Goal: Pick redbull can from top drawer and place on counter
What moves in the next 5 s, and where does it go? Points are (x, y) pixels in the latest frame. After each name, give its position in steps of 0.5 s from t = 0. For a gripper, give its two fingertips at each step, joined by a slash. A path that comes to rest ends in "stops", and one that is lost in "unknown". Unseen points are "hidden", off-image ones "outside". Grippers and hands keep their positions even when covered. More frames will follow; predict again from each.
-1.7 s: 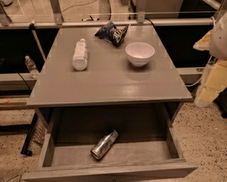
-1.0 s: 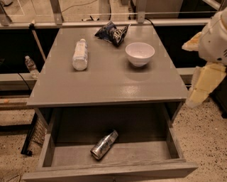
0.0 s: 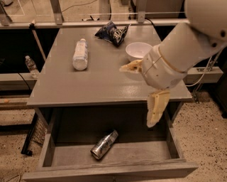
robot gripper with yellow fingers: (120, 70)/(150, 126) (119, 70)/(151, 126) (110, 79)/(147, 128) (97, 93)/(140, 131) (85, 106)/(131, 134) (77, 114)/(126, 136) (76, 119)/(124, 139) (75, 127)/(121, 144) (74, 135)/(118, 150) (76, 140)/(118, 155) (78, 142)/(116, 156)

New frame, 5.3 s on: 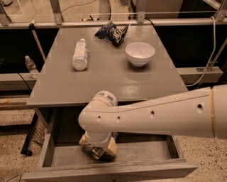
silver and blue Red Bull can: (104, 144) (102, 144) (105, 140) (111, 133) (120, 129) (124, 129) (128, 128) (139, 124) (149, 118) (149, 104) (151, 93)
robot gripper with yellow fingers: (80, 144)/(114, 156) (88, 147)/(108, 155) (94, 144)/(110, 150) (100, 137)/(116, 144) (109, 133)/(126, 140) (112, 133)/(129, 141) (116, 133)/(133, 140) (125, 129)/(142, 138) (134, 123)/(150, 133) (136, 108)/(152, 117) (137, 97)/(153, 106)

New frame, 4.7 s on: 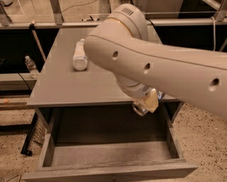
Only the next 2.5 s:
silver and blue Red Bull can: (149, 99) (151, 91) (152, 85) (152, 85) (152, 84) (150, 84)
robot gripper with yellow fingers: (137, 103)/(153, 112) (138, 95)/(154, 104) (138, 89)/(154, 98) (139, 87)/(155, 97) (135, 84)/(157, 97) (129, 79)/(161, 99)

